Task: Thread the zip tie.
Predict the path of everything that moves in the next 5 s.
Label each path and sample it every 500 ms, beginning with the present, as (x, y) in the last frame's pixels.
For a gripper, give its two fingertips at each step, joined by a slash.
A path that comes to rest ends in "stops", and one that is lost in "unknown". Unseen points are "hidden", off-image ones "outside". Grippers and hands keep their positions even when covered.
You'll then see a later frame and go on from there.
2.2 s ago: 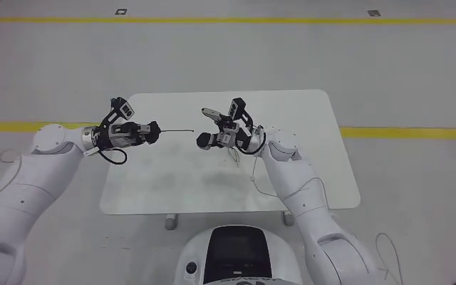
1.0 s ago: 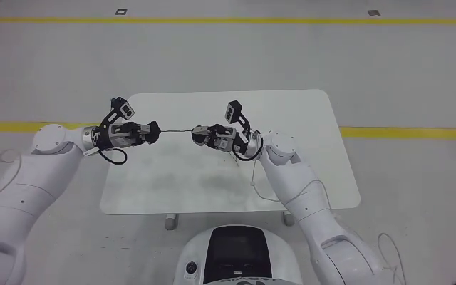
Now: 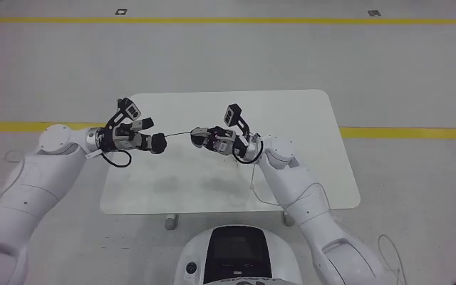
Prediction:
black zip tie: (172, 135) (168, 137) (165, 139) (163, 141) (163, 142) (163, 143) (162, 145) (160, 145) (156, 140) (149, 129) (145, 120)
robot's left gripper: (166, 144)/(150, 121) (174, 146)/(160, 123) (177, 146)/(163, 122) (179, 142)/(176, 133) (180, 141)/(178, 138) (181, 143)/(179, 140) (180, 143)/(180, 143) (176, 142)/(176, 142) (175, 137)/(175, 136) (163, 119)/(163, 119) (161, 112)/(161, 112)
robot's right gripper: (191, 132)/(191, 132) (184, 135)/(184, 135) (183, 136)/(183, 136) (182, 139)/(182, 140) (183, 140)/(183, 141) (182, 143)/(182, 143) (181, 145)/(181, 145) (193, 128)/(192, 148) (199, 123)/(196, 152) stops

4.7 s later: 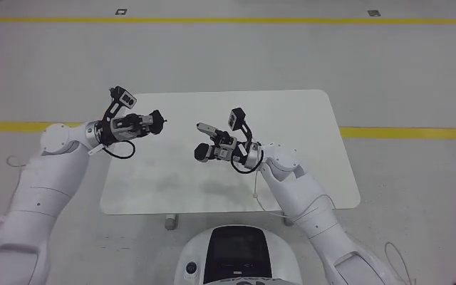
robot's left gripper: (163, 119)/(163, 119) (159, 111)/(159, 111) stops
robot's right gripper: (199, 123)/(196, 152) (199, 123)/(196, 152) (194, 134)/(225, 143) (193, 134)/(225, 141) (193, 134)/(225, 141) (199, 132)/(234, 133) (207, 137)/(242, 135) (210, 152)/(244, 145) (205, 154)/(237, 146) (206, 154)/(233, 148) (222, 153)/(223, 153)

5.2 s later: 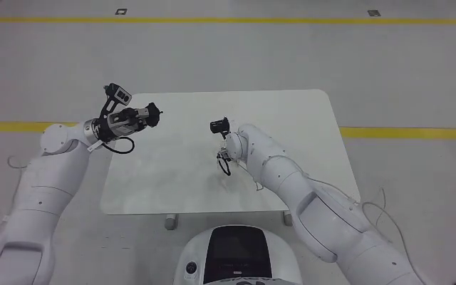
robot's right gripper: (224, 155)/(224, 155) (227, 162)/(228, 162) (225, 161)/(235, 157) (230, 160)/(231, 160) (229, 161)/(233, 159) (228, 163)/(233, 161) (226, 162)/(234, 159) (231, 163)/(232, 162) (231, 162)/(231, 162) (223, 165)/(239, 159) (226, 166)/(236, 162)

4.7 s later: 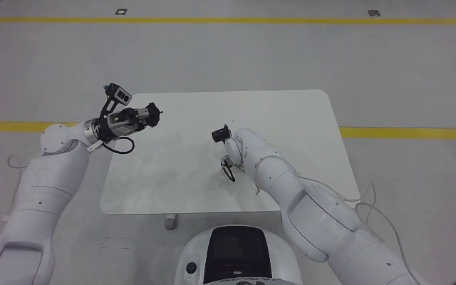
black zip tie: (143, 118) (143, 118) (143, 118) (143, 118) (143, 118) (143, 118) (143, 118) (143, 118) (148, 121) (152, 124) (159, 126)
black zip tie: hidden hidden hidden hidden (231, 159) (229, 154) (222, 145) (217, 133) (220, 127) (220, 121) (209, 117)
robot's left gripper: (159, 111)/(159, 111) (159, 111)/(159, 111) (159, 111)/(159, 111) (159, 111)/(159, 111) (159, 111)/(159, 111) (159, 111)/(159, 111) (159, 111)/(159, 111) (159, 111)/(159, 111) (160, 113)/(160, 113) (167, 117)/(167, 117) (176, 120)/(176, 120)
robot's right gripper: (224, 165)/(237, 160) (228, 166)/(235, 163) (230, 166)/(233, 165) (231, 162)/(232, 162) (228, 160)/(229, 160) (227, 156)/(228, 156) (222, 147)/(223, 147) (216, 133)/(216, 133) (220, 119)/(220, 119) (220, 120)/(221, 121) (204, 116)/(204, 115)

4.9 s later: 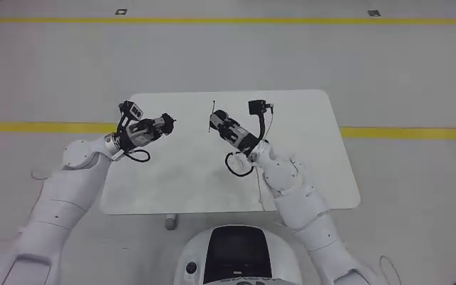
black zip tie: (158, 126) (164, 127) (168, 130) stops
black zip tie: (212, 117) (197, 115) (188, 116) stops
robot's left gripper: (173, 119)/(173, 119) (179, 119)/(179, 119) (184, 125)/(184, 125) stops
robot's right gripper: (210, 115)/(211, 115) (194, 113)/(194, 113) (183, 113)/(183, 113) (184, 114)/(185, 113) stops

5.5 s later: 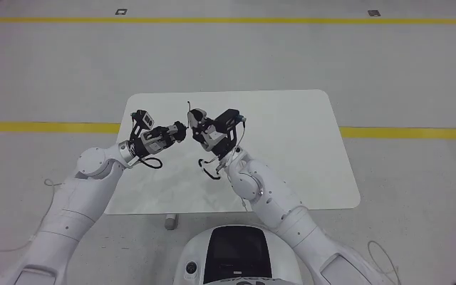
black zip tie: (171, 133) (171, 133) (171, 133) (171, 133) (171, 133) (171, 133) (171, 133) (171, 133) (171, 133) (167, 131) (161, 128)
black zip tie: (190, 116) (190, 115) (190, 117) (190, 118) (189, 119) (189, 121) (189, 124) (187, 123) (186, 123) (180, 119) (173, 114)
robot's left gripper: (185, 127)/(185, 127) (185, 127)/(185, 127) (185, 127)/(185, 127) (185, 127)/(185, 127) (185, 127)/(185, 127) (185, 127)/(185, 127) (185, 127)/(185, 127) (185, 127)/(185, 127) (185, 127)/(185, 127) (176, 124)/(176, 124) (173, 120)/(173, 120)
robot's right gripper: (188, 112)/(188, 112) (189, 112)/(190, 111) (188, 112)/(189, 112) (188, 114)/(189, 113) (188, 116)/(188, 116) (189, 117)/(190, 117) (188, 120)/(188, 120) (184, 122)/(193, 117) (176, 138)/(208, 114) (181, 142)/(215, 108) (182, 138)/(217, 104)

